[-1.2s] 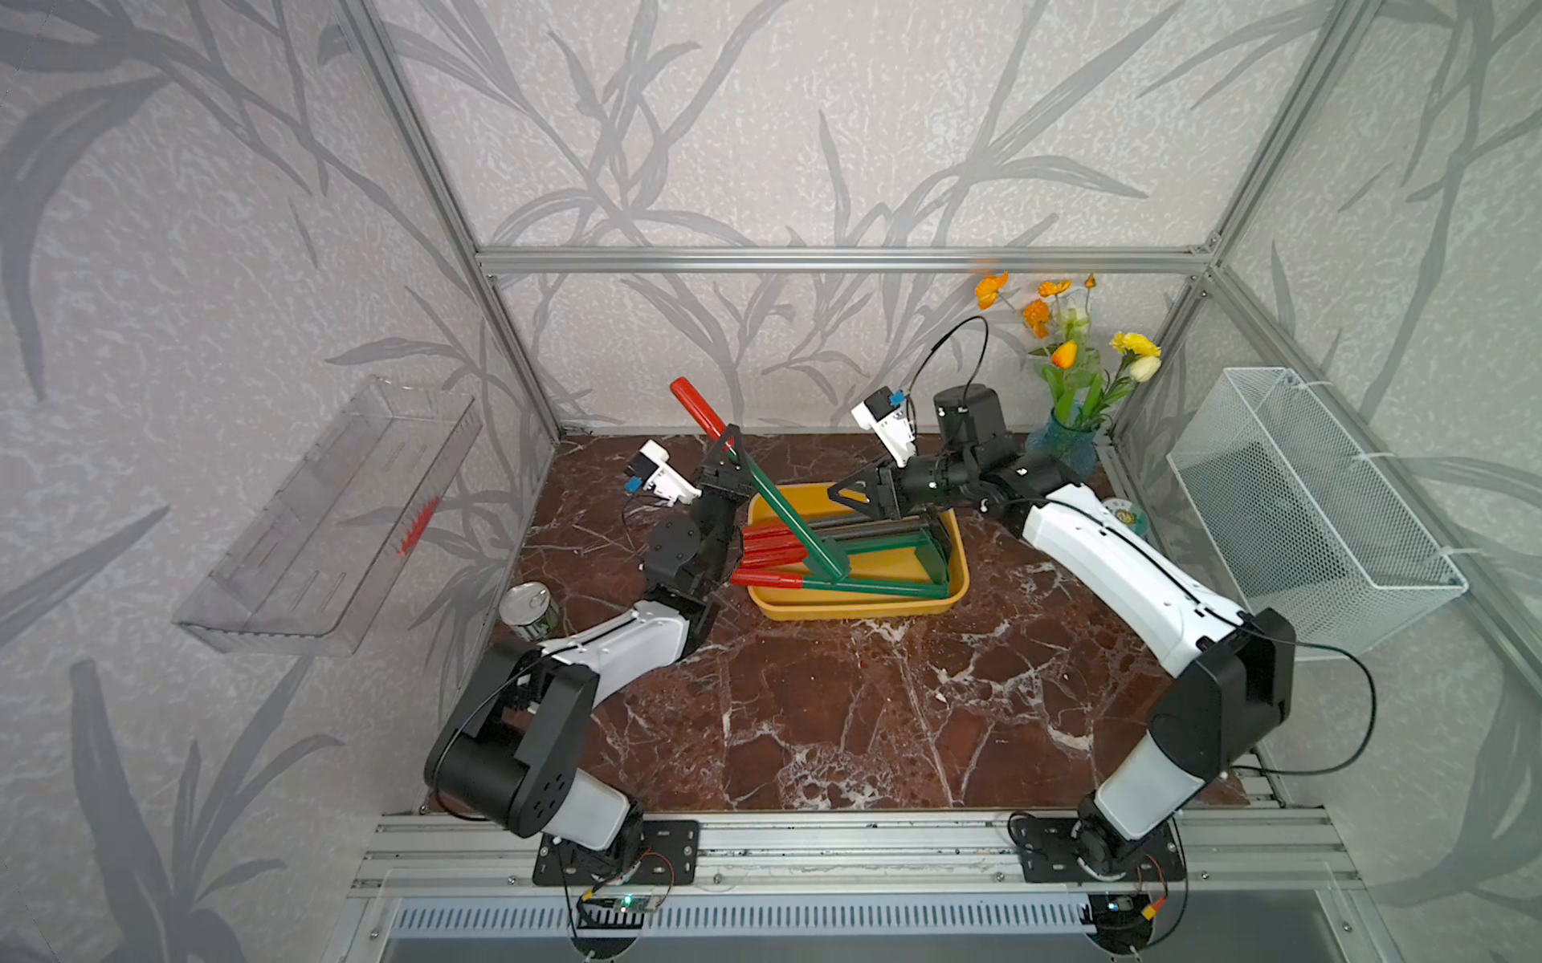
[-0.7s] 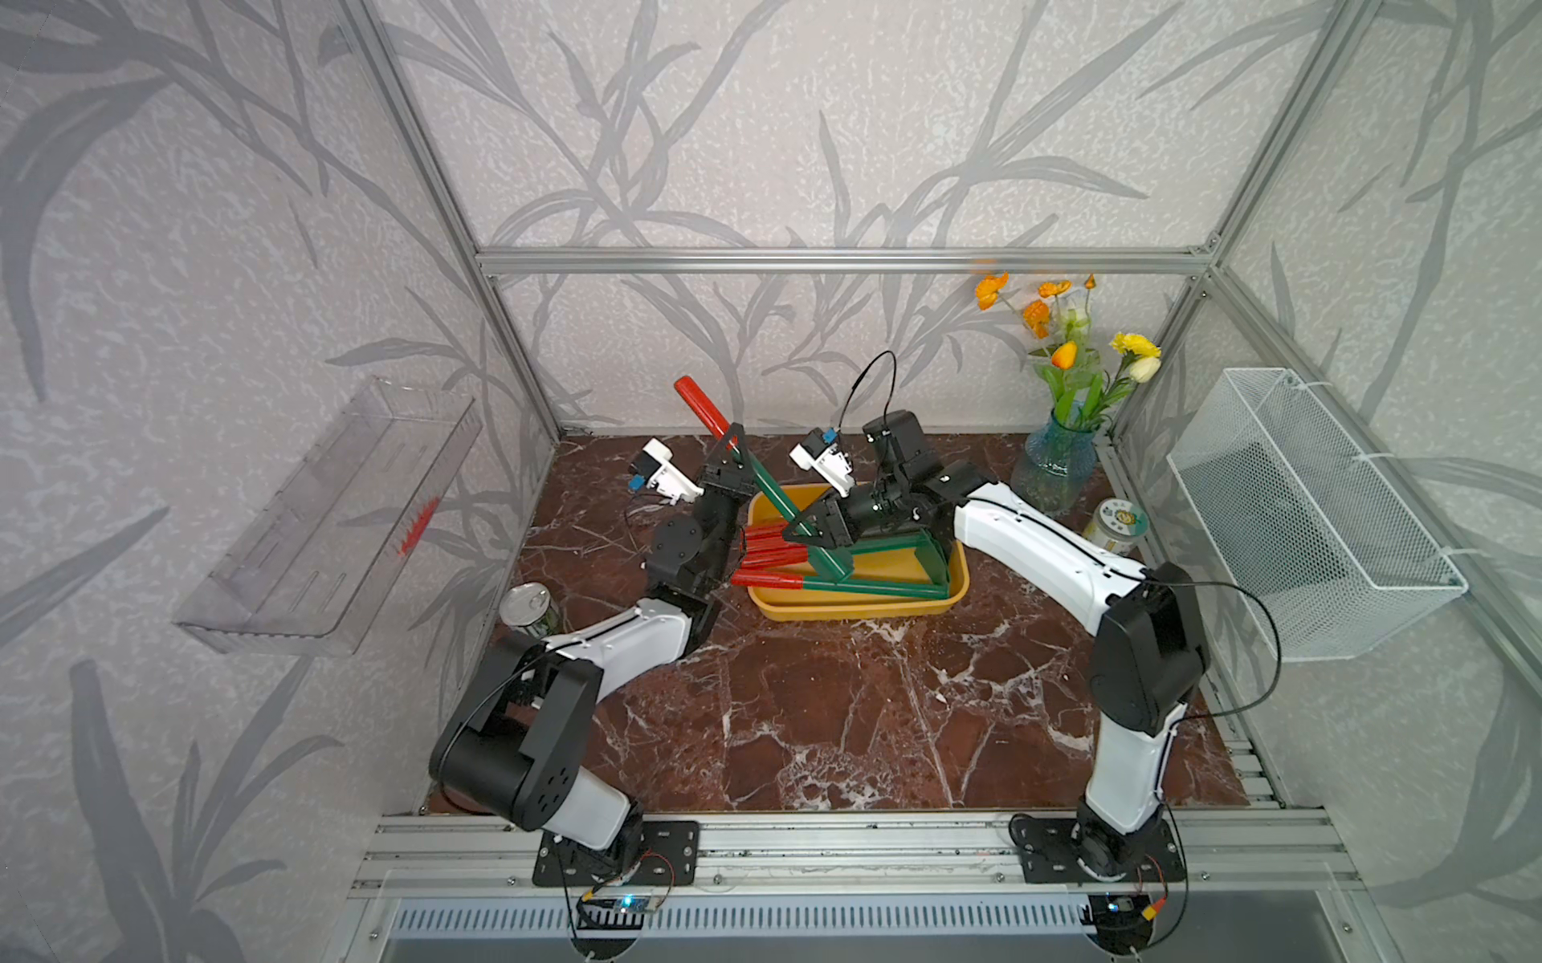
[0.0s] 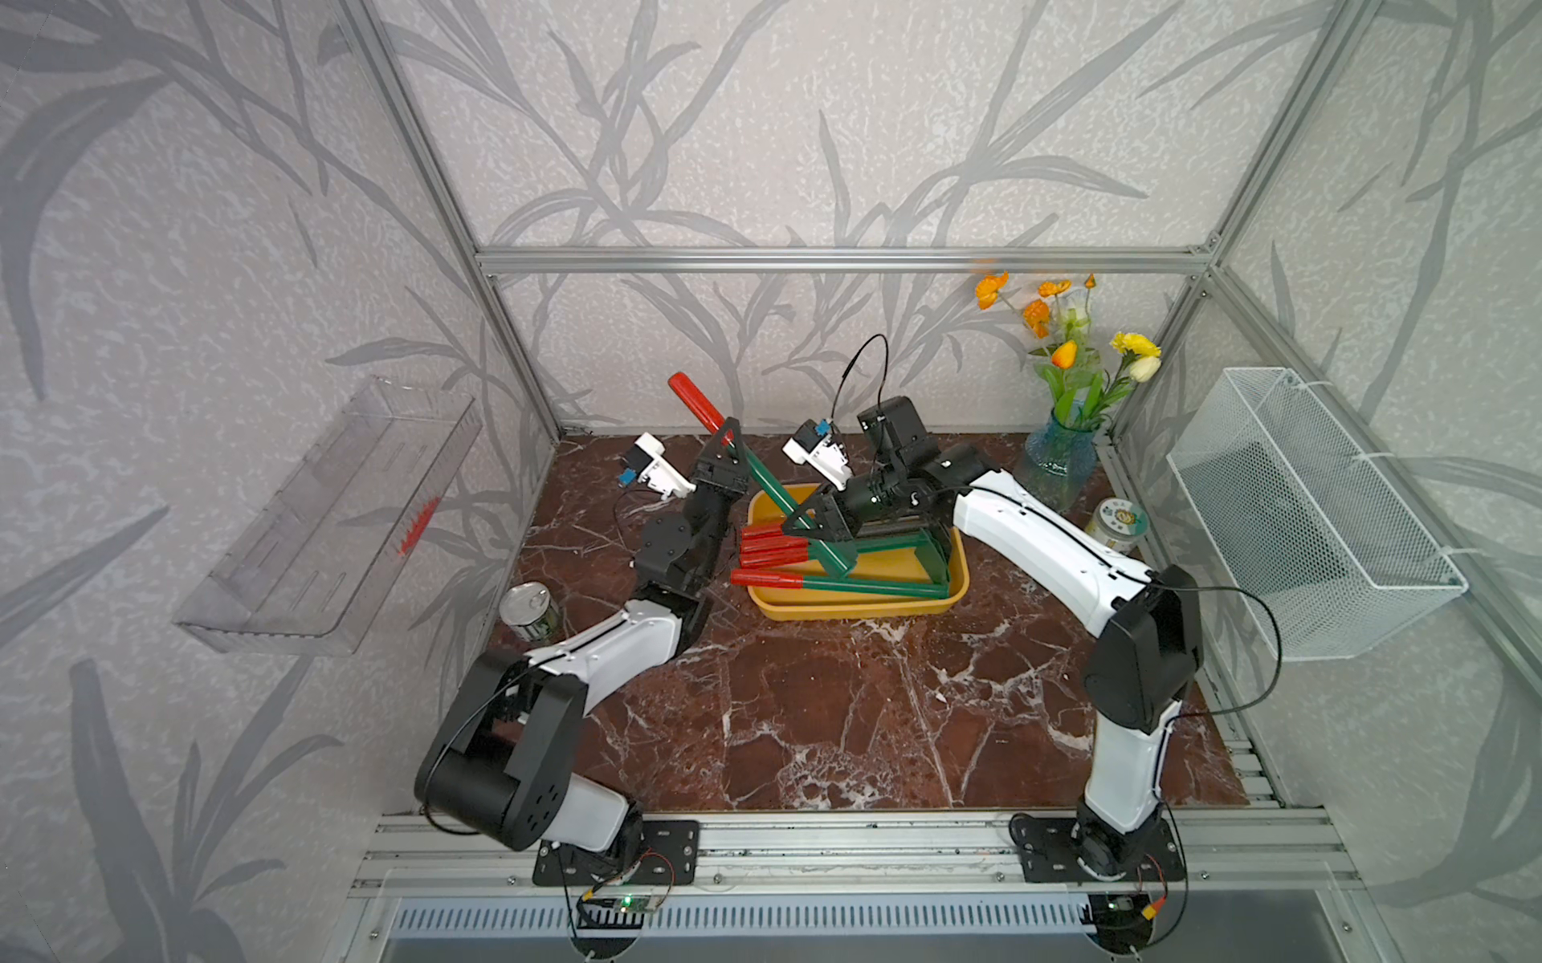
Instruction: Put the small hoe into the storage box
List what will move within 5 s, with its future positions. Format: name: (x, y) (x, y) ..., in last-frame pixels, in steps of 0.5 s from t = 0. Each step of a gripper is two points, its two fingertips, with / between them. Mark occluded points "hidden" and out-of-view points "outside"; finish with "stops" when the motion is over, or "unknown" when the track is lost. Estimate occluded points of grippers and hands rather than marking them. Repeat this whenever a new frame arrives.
green hoe with red handle: (761, 474) (781, 486) (819, 508) (832, 544) (835, 558) stops
robot's left gripper: (727, 429)/(734, 421) (701, 473)/(725, 456) (670, 488)/(696, 470) (658, 497)/(687, 479) (652, 501)/(682, 483) (653, 505)/(683, 487) (652, 506)/(683, 489) (651, 508)/(682, 491) (625, 521)/(682, 501) (575, 604)/(639, 578) (584, 587)/(645, 570)
robot's right gripper: (784, 528)/(790, 522) (804, 535)/(811, 527) (849, 543)/(853, 533) (874, 575)/(876, 565) (878, 579)/(879, 568) (881, 582)/(880, 571) (874, 575)/(874, 550) (892, 553)/(897, 532) (925, 577)/(973, 538) (1010, 582)/(1077, 575) (1009, 583)/(1072, 579)

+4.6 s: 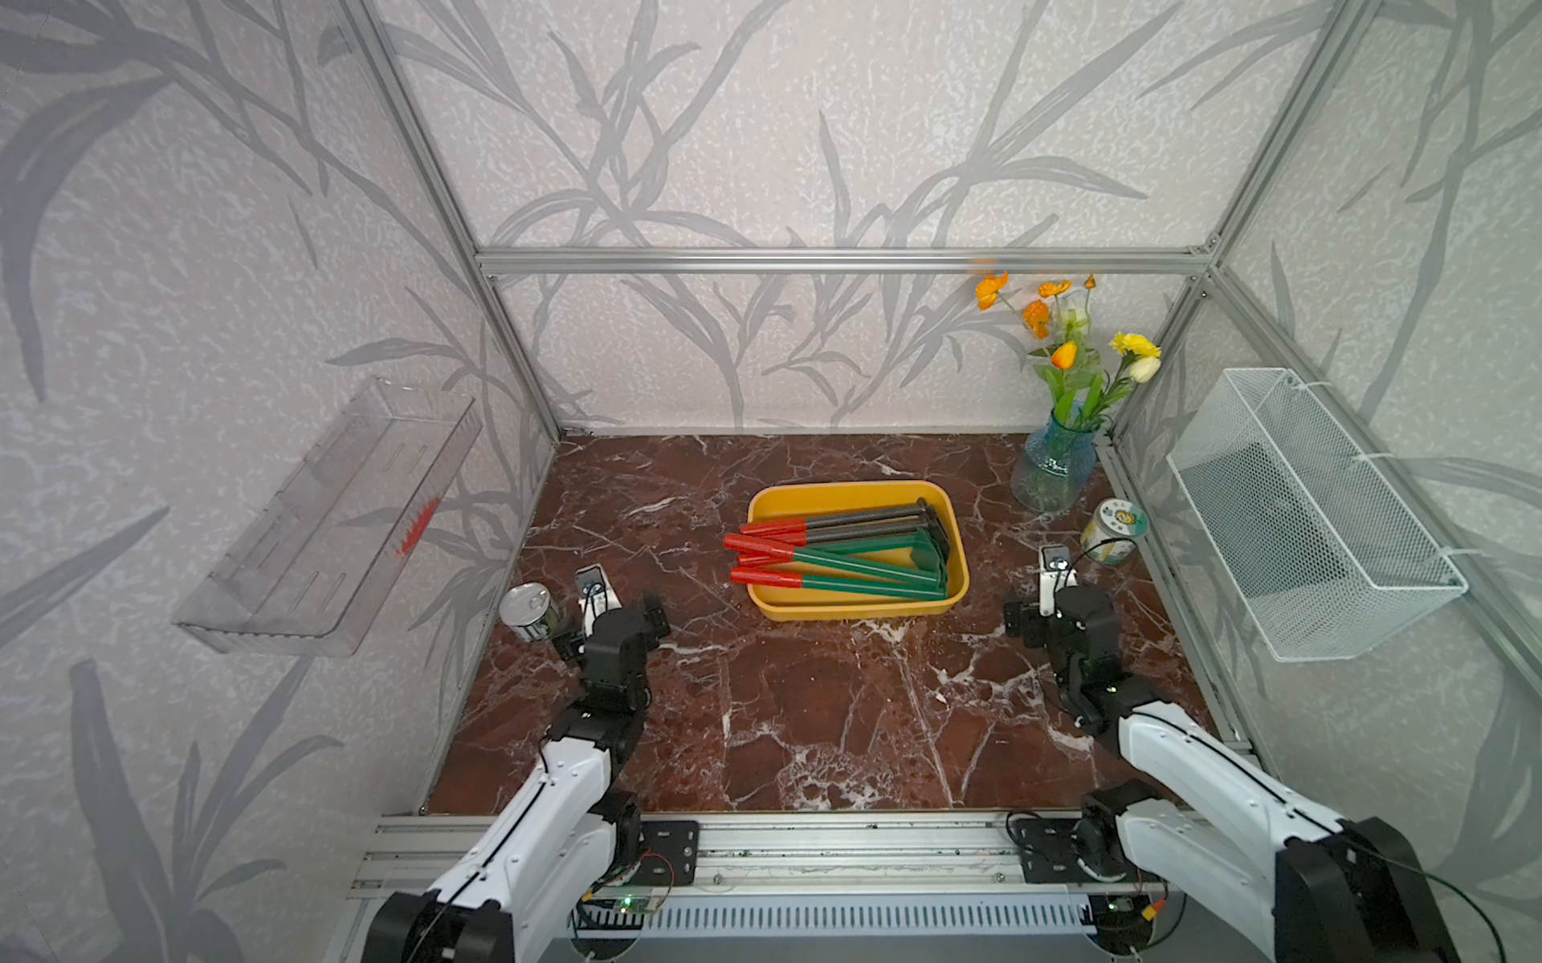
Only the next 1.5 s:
robot's left gripper: (574, 613)/(639, 589) (590, 577)/(648, 563) (599, 570)/(658, 559) (600, 571)/(660, 560)
robot's right gripper: (1014, 589)/(1079, 584) (1009, 574)/(1072, 571) (992, 568)/(1050, 562) (980, 562)/(1037, 551)

